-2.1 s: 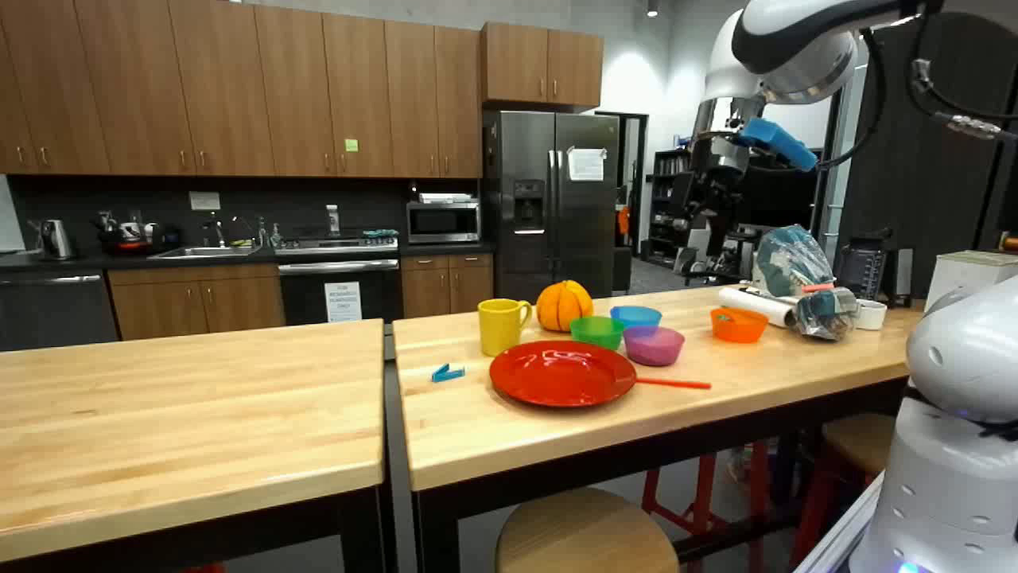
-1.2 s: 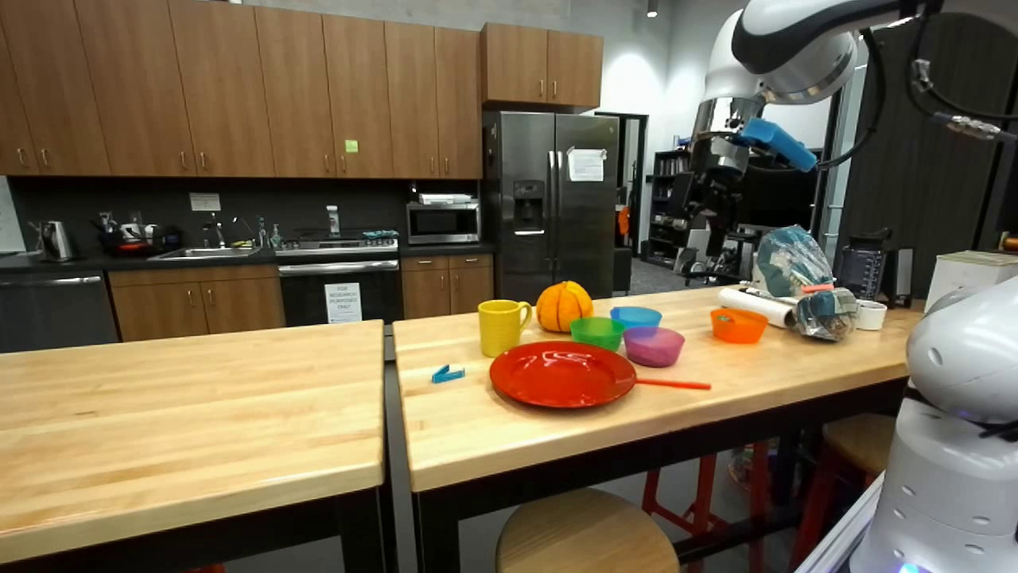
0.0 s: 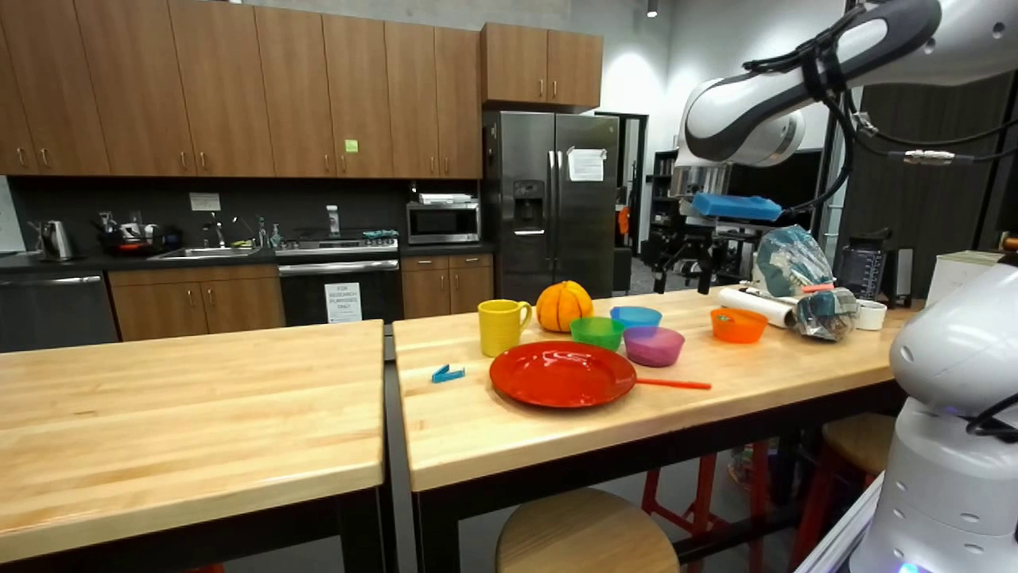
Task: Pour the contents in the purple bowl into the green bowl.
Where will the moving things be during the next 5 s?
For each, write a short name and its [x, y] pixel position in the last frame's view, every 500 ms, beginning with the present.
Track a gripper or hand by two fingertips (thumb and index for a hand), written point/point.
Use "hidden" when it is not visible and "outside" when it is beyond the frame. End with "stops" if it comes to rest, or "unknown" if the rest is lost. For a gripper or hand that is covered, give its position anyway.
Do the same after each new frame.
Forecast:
purple bowl: [654, 345] [654, 345] [654, 345] [655, 346] [659, 349] [648, 340] [644, 316] [640, 290] [636, 271] [631, 261] [628, 257]
gripper: [700, 295]/[660, 295] [702, 318]/[657, 316] [710, 337]/[663, 335] [707, 351]/[677, 350] [692, 350]/[688, 350] [679, 337]/[677, 337] [676, 311]/[674, 311] [670, 277]/[669, 277] [662, 261]/[661, 262] [655, 246]/[653, 247] [652, 235]/[651, 236]

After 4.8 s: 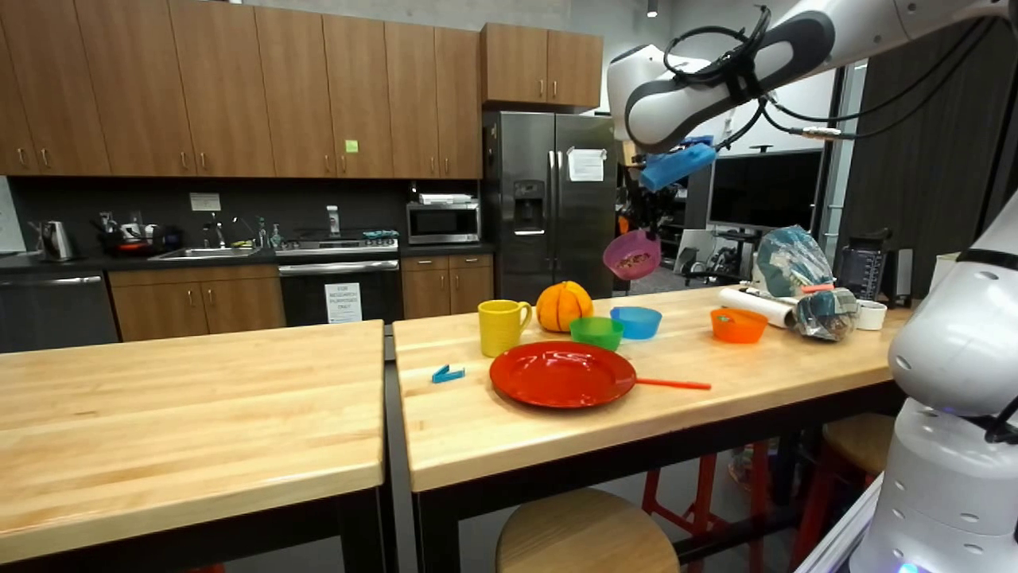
purple bowl: [631, 255] [624, 262] [616, 268] [611, 273] stops
gripper: [654, 239]/[652, 239] [648, 241]/[647, 241] [637, 252]/[635, 252] [632, 257]/[631, 257] [632, 257]/[630, 258] [632, 257]/[630, 258] [632, 258]/[631, 259] [627, 258]/[626, 259] [622, 255]/[621, 256] [626, 250]/[625, 252] [621, 246]/[620, 247]

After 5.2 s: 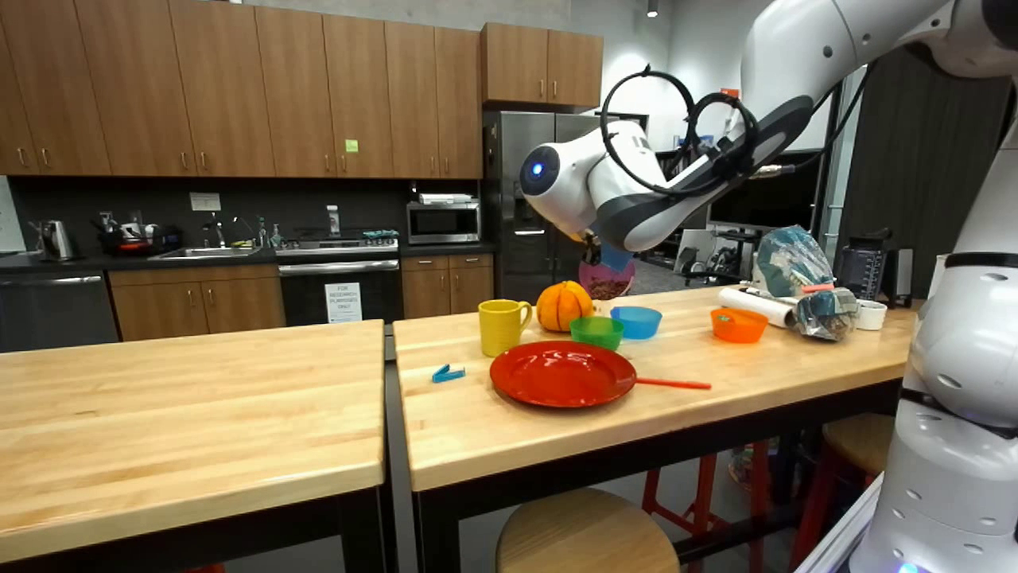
purple bowl: [606, 274] [605, 280] [603, 280] [604, 277] [604, 275] [604, 275] [606, 282] [608, 284] [611, 292] [623, 307] [641, 326]
gripper: [619, 247]/[618, 248] [615, 252]/[614, 253] [614, 256]/[613, 258] [612, 251]/[612, 252] [615, 245]/[614, 247] [616, 240]/[616, 241] [619, 237]/[619, 238] [619, 240]/[619, 242] [614, 268]/[613, 270] [639, 280]/[638, 281] [662, 308]/[661, 309]

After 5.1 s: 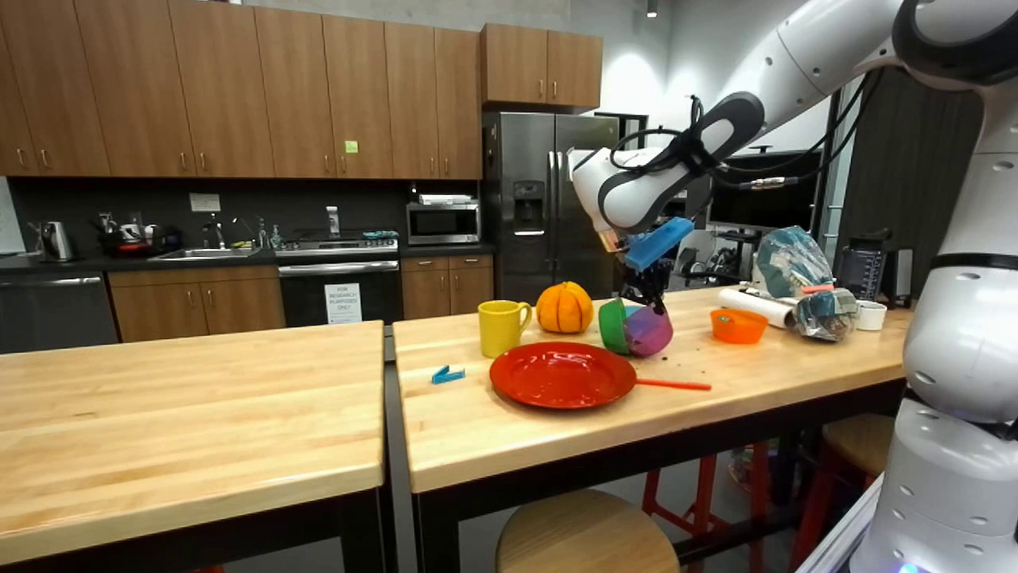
purple bowl: [646, 331] [628, 313] [617, 309] [611, 309] [608, 307] [605, 276] [607, 271] [609, 268] [610, 266] [607, 272] [606, 279]
green bowl: [617, 326] [604, 326] [595, 329] [600, 334] stops
gripper: [662, 312]/[661, 313] [645, 295]/[643, 296] [638, 291]/[637, 292] [628, 296]/[627, 297] [630, 290]/[629, 290] [625, 256]/[624, 257] [618, 228]/[617, 230] [622, 229]/[621, 230] [623, 234]/[623, 235] [618, 237]/[618, 239] [612, 240]/[611, 242]

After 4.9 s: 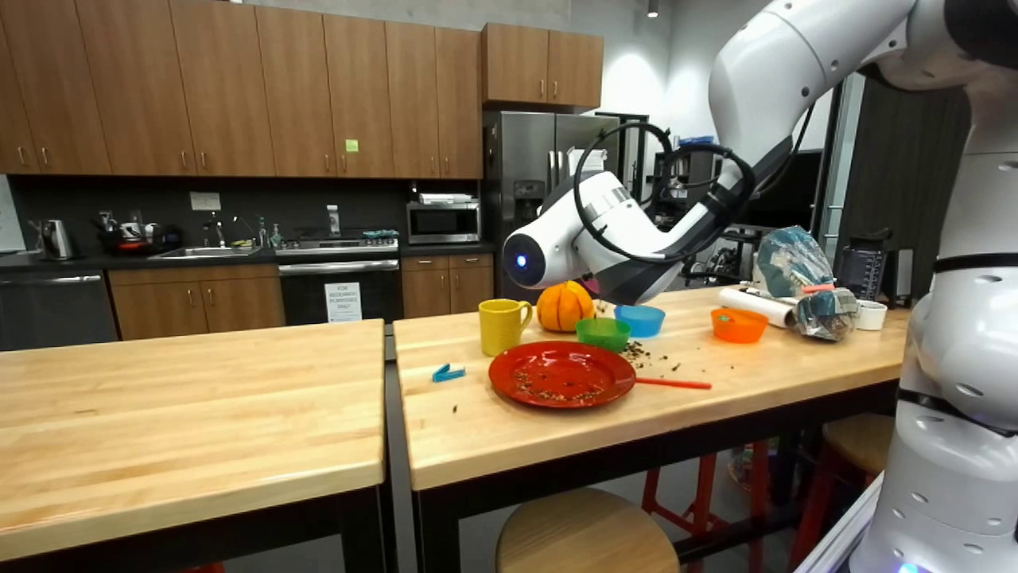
purple bowl: [606, 277] [606, 283] [606, 296] [626, 302] [609, 312] [602, 303] stops
human hand on the left: outside outside outside outside outside outside outside [167, 288]/[162, 295] [263, 299]/[257, 305] [383, 296]/[378, 302] [493, 283]/[488, 289]
gripper: [614, 241]/[613, 242] [610, 244]/[610, 246] [616, 270]/[615, 271] [640, 279]/[640, 280] [629, 297]/[628, 298] [624, 289]/[623, 289] [623, 294]/[621, 295] [624, 293]/[623, 294] [620, 292]/[619, 292] [621, 303]/[620, 303] [617, 301]/[616, 301]

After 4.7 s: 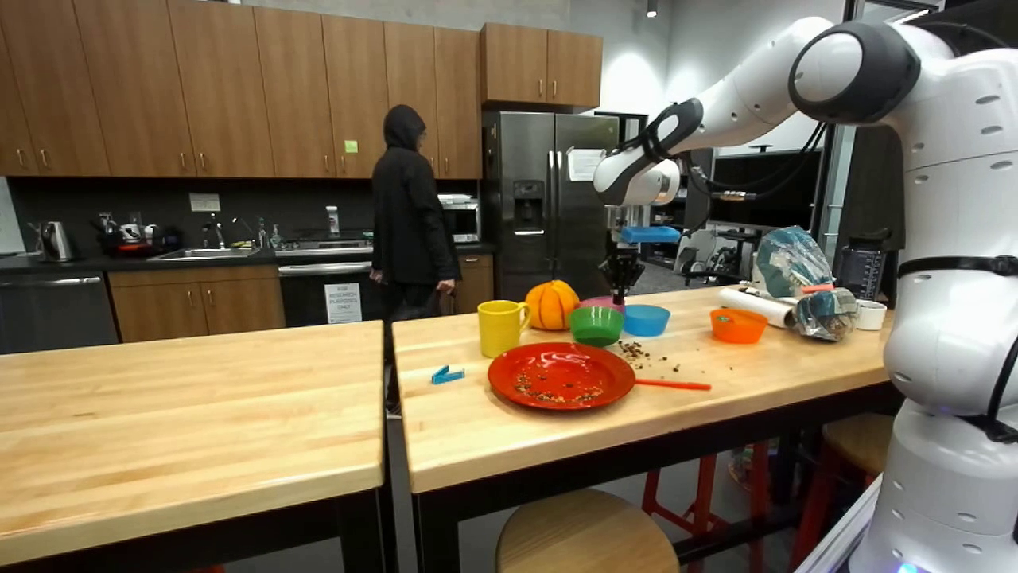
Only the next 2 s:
human hand on the left: [453, 288]/[449, 294] [528, 279]/[523, 284] outside outside outside

